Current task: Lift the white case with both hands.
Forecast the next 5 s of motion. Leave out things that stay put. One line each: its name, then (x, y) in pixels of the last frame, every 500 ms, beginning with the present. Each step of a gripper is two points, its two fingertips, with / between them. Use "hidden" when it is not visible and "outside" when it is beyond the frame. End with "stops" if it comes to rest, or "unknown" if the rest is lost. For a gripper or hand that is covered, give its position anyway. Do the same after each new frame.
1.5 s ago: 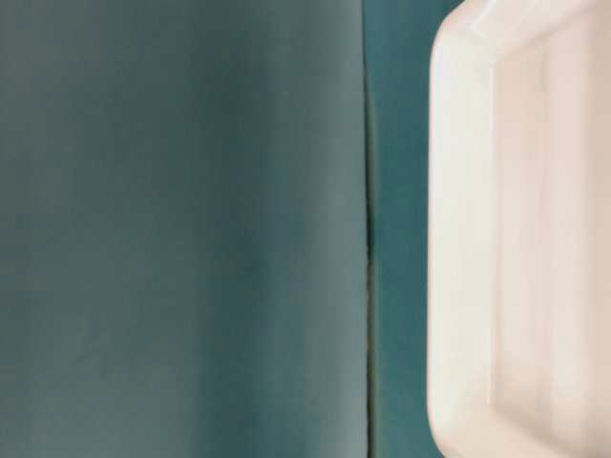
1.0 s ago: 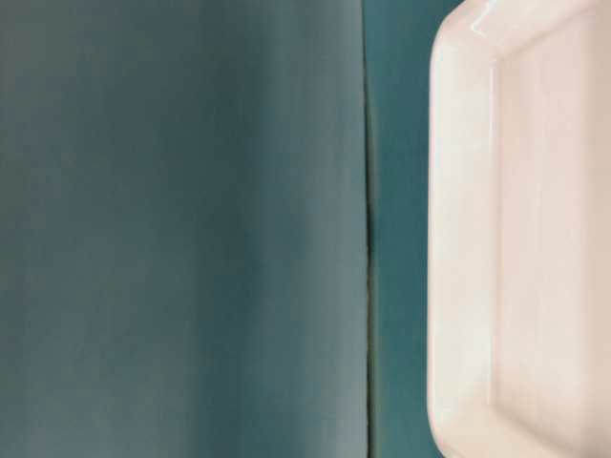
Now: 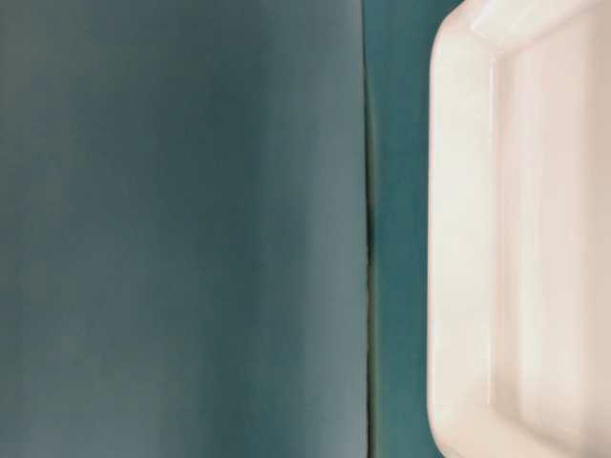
white case: (531, 229) (531, 229) (531, 229) (531, 229) (531, 229) (531, 229) (531, 229) (525, 232) (472, 233) (356, 226) (214, 220)
right gripper: outside outside outside outside (468, 21)/(459, 27) (477, 37)/(468, 44) (499, 21)/(490, 26) (521, 2)/(511, 8) (511, 5)/(501, 11) outside outside

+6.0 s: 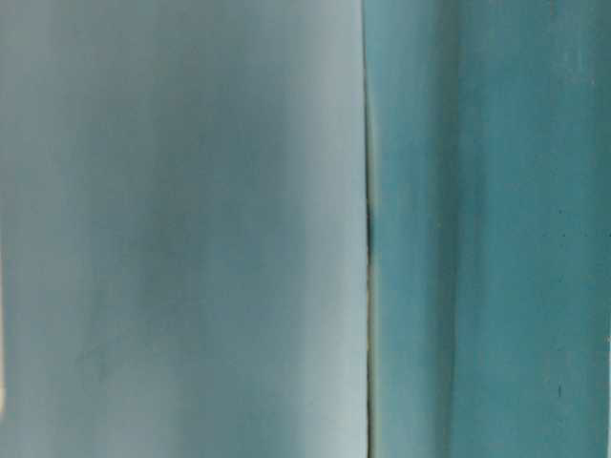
white case: (1, 334) hidden hidden hidden hidden (49, 215) (185, 222) (322, 229) (438, 234) (470, 233) (503, 232)
right gripper: outside outside outside outside outside outside outside outside (393, 0)/(374, 3) (439, 1)/(360, 7) (484, 2)/(345, 12)

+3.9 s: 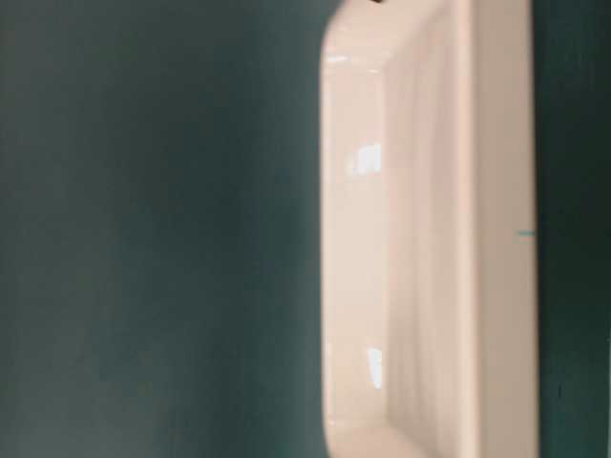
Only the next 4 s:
white case: (432, 235) (464, 233) (496, 232) (528, 231) stops
right gripper: (384, 0)/(377, 2) (429, 1)/(363, 6) (475, 2)/(348, 11) (521, 3)/(333, 15) (527, 4)/(358, 2) outside (345, 0)/(337, 3) (242, 14)/(192, 20) outside

